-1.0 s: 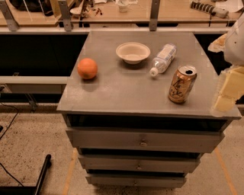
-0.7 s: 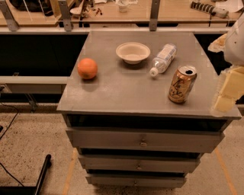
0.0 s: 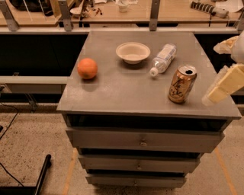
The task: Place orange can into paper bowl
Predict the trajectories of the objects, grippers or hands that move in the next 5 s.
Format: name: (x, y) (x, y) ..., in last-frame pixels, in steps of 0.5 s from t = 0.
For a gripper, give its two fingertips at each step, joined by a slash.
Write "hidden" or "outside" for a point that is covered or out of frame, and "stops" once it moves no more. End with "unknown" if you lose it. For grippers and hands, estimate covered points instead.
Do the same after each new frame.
orange can: (182, 84) (182, 84) (182, 84) (182, 84) (183, 83) (182, 82) (182, 82) (182, 82) (182, 82) (182, 82) (182, 79)
robot gripper: (205, 102)/(215, 49) (195, 95)/(210, 49) (184, 88)/(206, 50) (177, 81)/(200, 53) (179, 74)/(190, 60) (178, 73)/(188, 59) (175, 77)/(191, 56) (172, 84)/(197, 51) (173, 88)/(203, 48) (172, 85)/(196, 55) (173, 79)/(191, 55)

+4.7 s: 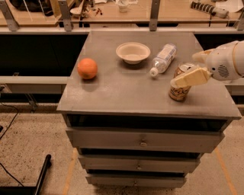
orange can: (182, 82) (182, 78) (183, 74) (182, 62) (178, 35) (164, 35) (150, 35) (140, 36) (136, 39) (134, 43) (133, 45)
robot gripper: (172, 83)/(193, 57) (173, 76)/(190, 55) (174, 69)/(187, 52) (174, 55)/(184, 42) (172, 28)/(182, 15) (158, 28)/(167, 16) (143, 28)/(152, 17) (132, 29)/(141, 19) (129, 32)/(138, 22) (126, 36)/(136, 24) (124, 39)/(140, 20)

